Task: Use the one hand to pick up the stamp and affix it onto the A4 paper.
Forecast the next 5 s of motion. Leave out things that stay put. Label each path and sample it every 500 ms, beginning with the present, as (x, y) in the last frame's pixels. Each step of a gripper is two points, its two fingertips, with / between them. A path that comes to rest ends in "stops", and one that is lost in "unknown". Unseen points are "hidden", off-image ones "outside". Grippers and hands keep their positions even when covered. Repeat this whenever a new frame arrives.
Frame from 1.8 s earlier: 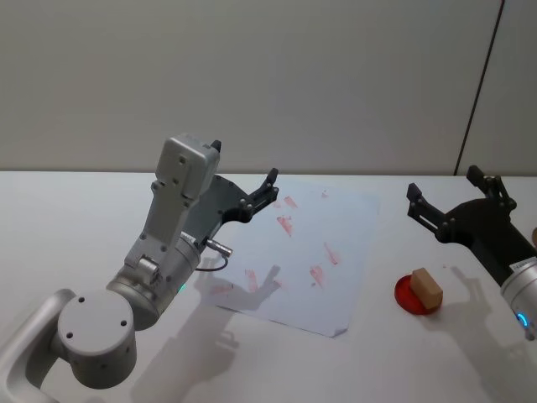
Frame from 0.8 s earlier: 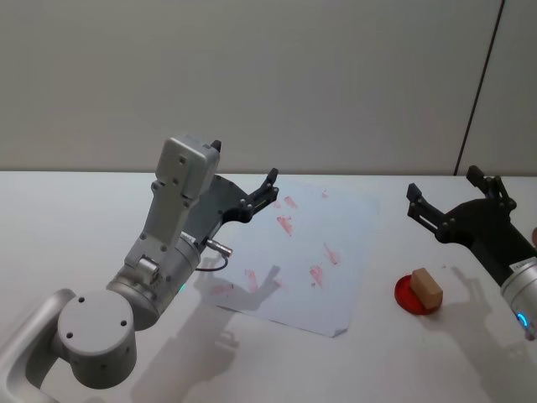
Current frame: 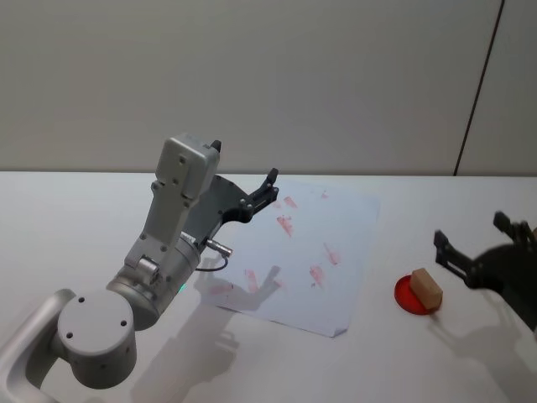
robot's right gripper: (436, 237)/(491, 218) (444, 297)/(497, 277) (427, 314)/(476, 292) (413, 312)/(461, 289) (410, 313)/(457, 290) (403, 308)/(450, 285) (402, 305)/(449, 283) (393, 298)/(440, 276) (389, 287)/(435, 264) (390, 287)/(436, 265) (395, 292)/(442, 269)

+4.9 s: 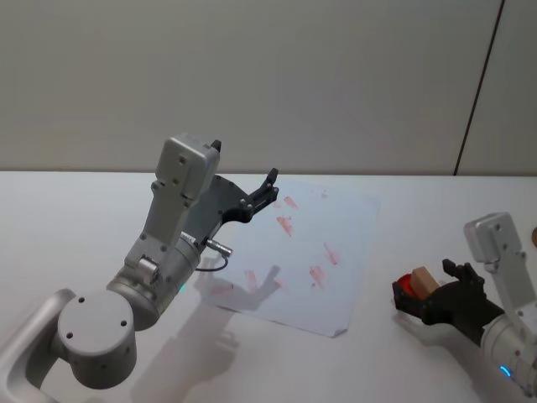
wooden stamp: (426, 288) (426, 288) (426, 288) (425, 288) (421, 279) (403, 241) (364, 223) (333, 227) (326, 236) (328, 235) (331, 222)
robot's right gripper: (395, 291)/(441, 268) (396, 296)/(442, 274) (400, 295)/(435, 278) (411, 291)/(425, 285) (413, 287)/(423, 281) (396, 240)/(407, 235) (352, 226)/(362, 220) (321, 228)/(331, 222) (319, 242)/(328, 236) (320, 248)/(330, 242) (325, 243)/(334, 238)

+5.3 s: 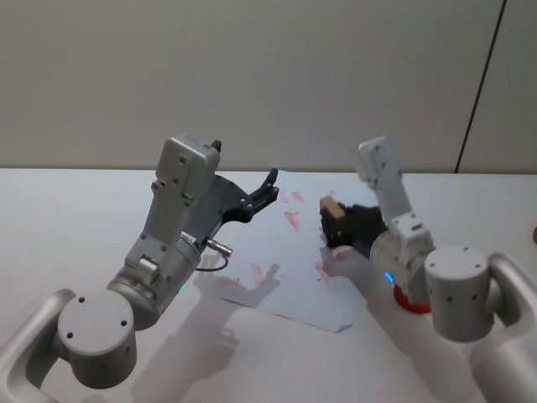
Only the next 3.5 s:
wooden stamp: (332, 215) (356, 185) (405, 221) (428, 256) (433, 281) (424, 281) (419, 279) (418, 281)
robot's right gripper: (323, 215)/(333, 210) (348, 187)/(359, 183) (399, 222)/(410, 218) (420, 261)/(431, 256) (425, 288)/(436, 283) (415, 286)/(425, 281) (408, 282)/(419, 277) (400, 286)/(423, 275)

